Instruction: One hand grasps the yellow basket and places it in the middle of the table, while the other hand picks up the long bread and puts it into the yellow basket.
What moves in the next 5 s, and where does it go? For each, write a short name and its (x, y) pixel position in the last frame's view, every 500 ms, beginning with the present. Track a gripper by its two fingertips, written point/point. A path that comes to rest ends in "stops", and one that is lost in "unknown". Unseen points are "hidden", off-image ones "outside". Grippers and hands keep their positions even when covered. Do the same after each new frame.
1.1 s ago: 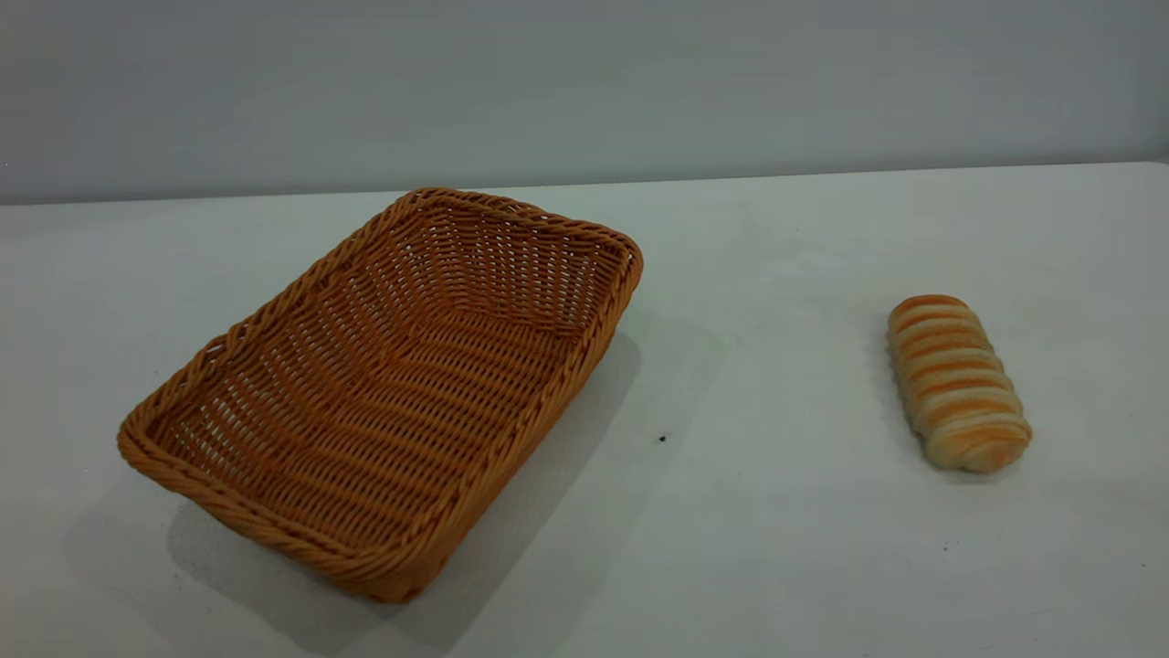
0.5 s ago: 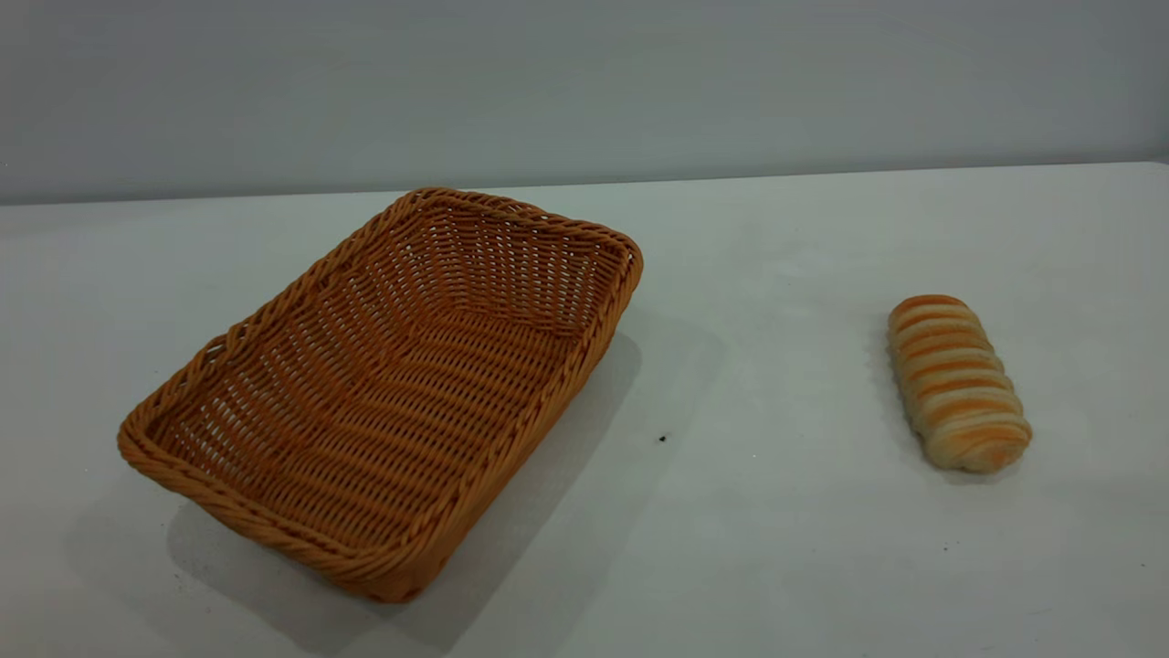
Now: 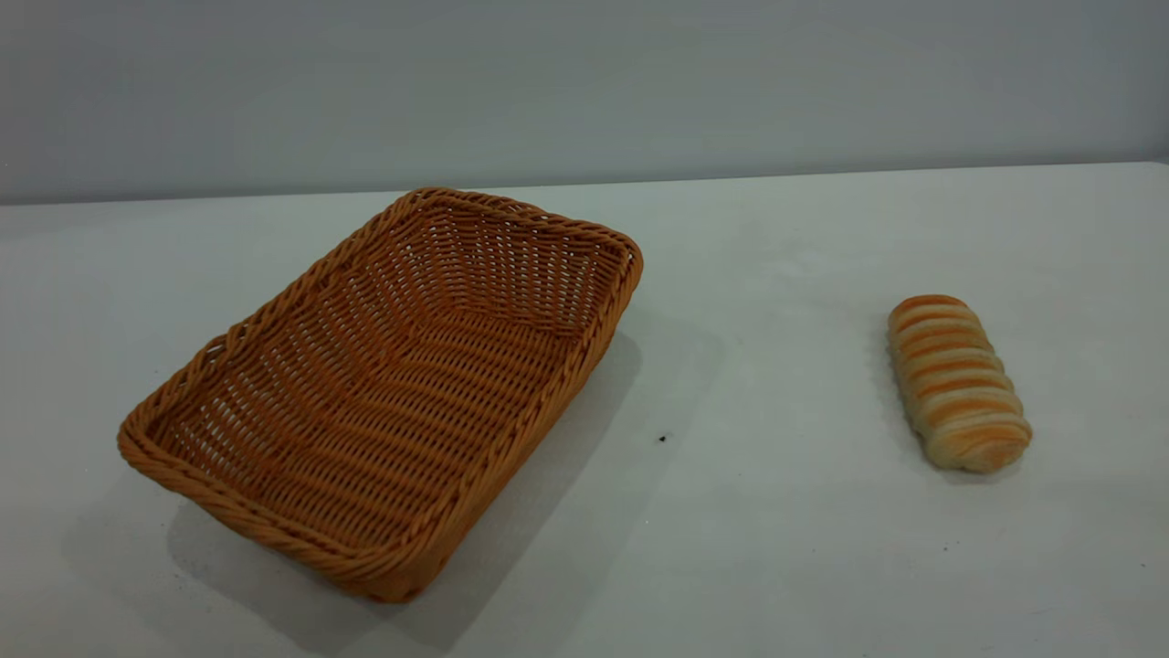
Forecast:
wicker basket: (387, 389) (387, 389) (387, 389) (387, 389) (388, 389) (396, 385) (457, 351) (561, 303) (577, 355) (588, 363) (588, 364)
long striped bread: (957, 382) (957, 382) (957, 382) (957, 382) (957, 382) (957, 382) (957, 382) (957, 382) (957, 382) (955, 382) (1018, 303)
robot's left gripper: outside outside outside outside/(85, 319) (149, 513)/(245, 453) (262, 567)/(338, 504) (299, 531)/(312, 519) (350, 360)/(363, 355) (394, 399)/(406, 395) (352, 377)/(426, 361) (138, 29)/(223, 31)
robot's right gripper: outside outside outside (906, 109)/(987, 98) (822, 182)/(895, 175) (821, 186)/(893, 179) (949, 168)/(1022, 187) (961, 242)/(1031, 259) (944, 299)/(1011, 307) (939, 378)/(994, 384) (1026, 316)/(1033, 317)

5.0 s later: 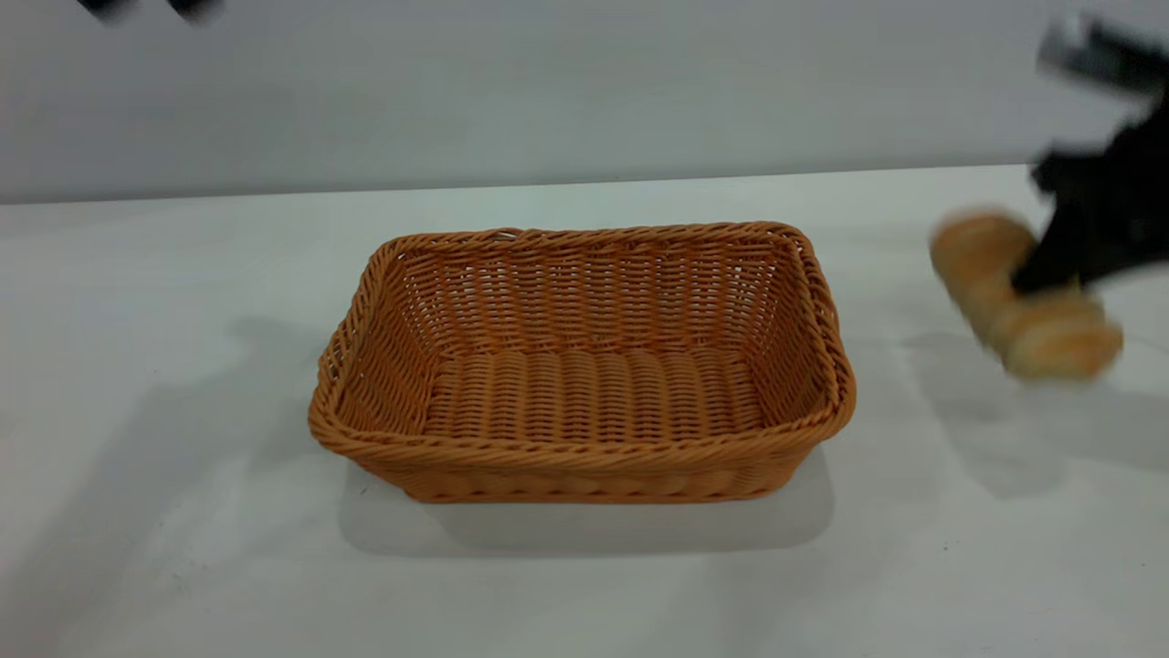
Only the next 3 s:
long striped bread: (1023, 296) (703, 247) (697, 303) (692, 360) (690, 371) stops
robot's right gripper: (1025, 294)/(1032, 295) (689, 249)/(697, 248) (642, 299)/(703, 287) (1107, 51)/outside outside outside outside

